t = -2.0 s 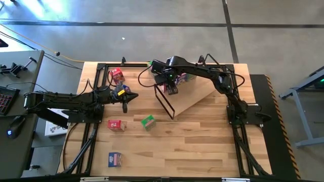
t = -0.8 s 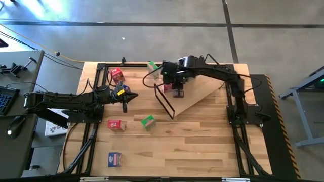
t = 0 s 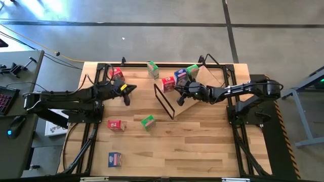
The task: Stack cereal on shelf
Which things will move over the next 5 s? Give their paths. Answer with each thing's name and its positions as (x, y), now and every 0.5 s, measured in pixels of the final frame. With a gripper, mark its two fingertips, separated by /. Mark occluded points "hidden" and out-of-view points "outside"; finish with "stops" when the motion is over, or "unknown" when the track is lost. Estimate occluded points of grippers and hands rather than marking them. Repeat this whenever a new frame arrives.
robot's left gripper: (136, 86)/(136, 86) (132, 78)/(132, 78) (129, 76)/(129, 77) (116, 74)/(117, 75) (112, 68)/(117, 73) (111, 67)/(115, 73) (112, 67)/(116, 73) stops
robot's right gripper: (175, 88)/(175, 88) (174, 86)/(174, 86) (174, 87)/(174, 87) (175, 87)/(175, 87) (174, 92)/(174, 92) (174, 94)/(174, 94) stops

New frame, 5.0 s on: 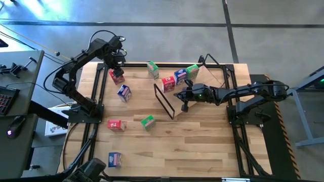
red cereal box: (117, 76) (117, 76) (117, 76) (117, 76) (119, 70) (127, 64) (144, 72) (161, 80) (174, 88) (173, 91) (171, 93)
robot's left gripper: (114, 69)/(118, 74) (113, 67)/(119, 75) (112, 69)/(118, 76) (113, 72)/(118, 78) (114, 71)/(116, 74) (123, 59)/(125, 62) (138, 65)/(140, 68) (162, 78)/(164, 81) (169, 84)/(171, 87) (170, 89)/(172, 92) (170, 88)/(173, 94)
robot's right gripper: (173, 95)/(173, 95) (173, 95)/(173, 95) (174, 95)/(174, 95) (174, 95)/(174, 95) (174, 95)/(174, 95) (184, 94)/(184, 94) (188, 99)/(188, 99) stops

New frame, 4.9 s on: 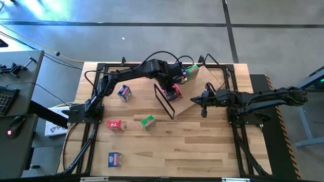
robot's left gripper: (170, 89)/(172, 94) (171, 86)/(173, 90) (158, 93)/(158, 94) (155, 104)/(155, 104) (161, 99)/(161, 99) (165, 98)/(165, 98) (166, 96)/(166, 96) (166, 95)/(166, 95) (166, 100)/(166, 100) (161, 101)/(161, 101) (161, 101)/(161, 101)
robot's right gripper: (190, 100)/(190, 100) (190, 102)/(190, 102) (190, 101)/(190, 101) (189, 100)/(189, 100) (184, 101)/(184, 101) (180, 99)/(180, 99) (176, 100)/(176, 100) (172, 98)/(172, 98) (173, 100)/(173, 100) (178, 95)/(178, 95) (176, 94)/(176, 94)

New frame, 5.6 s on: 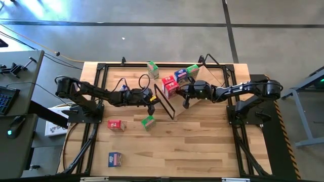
blue cereal box: (124, 94) (124, 94) (124, 94) hidden (124, 94) (124, 93) (124, 93) (131, 99) (145, 104) (147, 105) (148, 107)
robot's left gripper: (161, 101)/(161, 101) (158, 98)/(158, 98) (143, 92)/(143, 92) (123, 94)/(127, 98) (116, 90)/(124, 95) (118, 90)/(125, 95) (120, 90)/(123, 93) (127, 95)/(129, 99) (139, 100)/(140, 104) (143, 103)/(143, 108) (144, 103)/(144, 108)
robot's right gripper: (176, 92)/(176, 92) (177, 91)/(177, 91) (181, 93)/(181, 93) (181, 95)/(181, 95) (181, 95)/(181, 95) (181, 96)/(181, 96) (181, 96)/(181, 96) (174, 103)/(173, 96) (154, 106)/(153, 96) (147, 107)/(147, 97) (148, 108)/(147, 102)

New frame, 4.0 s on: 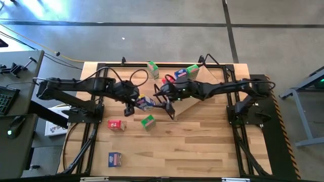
blue cereal box: (145, 104) (147, 105) (148, 107) (147, 105) (165, 98) (183, 91) (189, 89) stops
robot's left gripper: (139, 100)/(140, 104) (143, 103)/(143, 108) (144, 103)/(144, 108) (142, 99)/(143, 106) (141, 99)/(141, 105) (142, 103)/(142, 107) (142, 104)/(142, 105) (147, 101)/(147, 101) (153, 99)/(153, 99) (154, 98)/(154, 98) (157, 95)/(157, 95)
robot's right gripper: (154, 106)/(153, 96) (147, 107)/(147, 97) (148, 108)/(147, 102) (148, 106)/(147, 101) (157, 100)/(155, 93) (186, 90)/(185, 83) (193, 88)/(193, 83) (189, 87)/(190, 83) (189, 87)/(190, 81) (193, 86)/(194, 78) (201, 90)/(201, 90)

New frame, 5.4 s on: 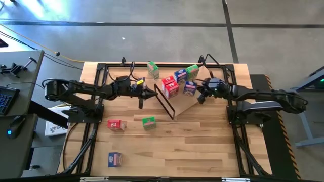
blue cereal box: (190, 88) (189, 88) (189, 87) (188, 85) (187, 84) (185, 83) stops
robot's left gripper: (158, 94)/(158, 94) (158, 95)/(158, 95) (158, 95)/(158, 95) (158, 95)/(158, 95) (158, 95)/(158, 95) (158, 95)/(158, 95) (158, 95)/(158, 95) (157, 96)/(157, 96) (157, 96)/(157, 96) (156, 90)/(156, 90) (147, 72)/(147, 72)
robot's right gripper: (196, 88)/(196, 88) (197, 82)/(198, 81) (193, 92)/(193, 91) (189, 91)/(189, 91) (189, 89)/(189, 89) (188, 93)/(188, 92) (185, 92)/(186, 92) (187, 92)/(187, 92) (189, 87)/(190, 87) (189, 87)/(189, 86) (193, 85)/(193, 85)

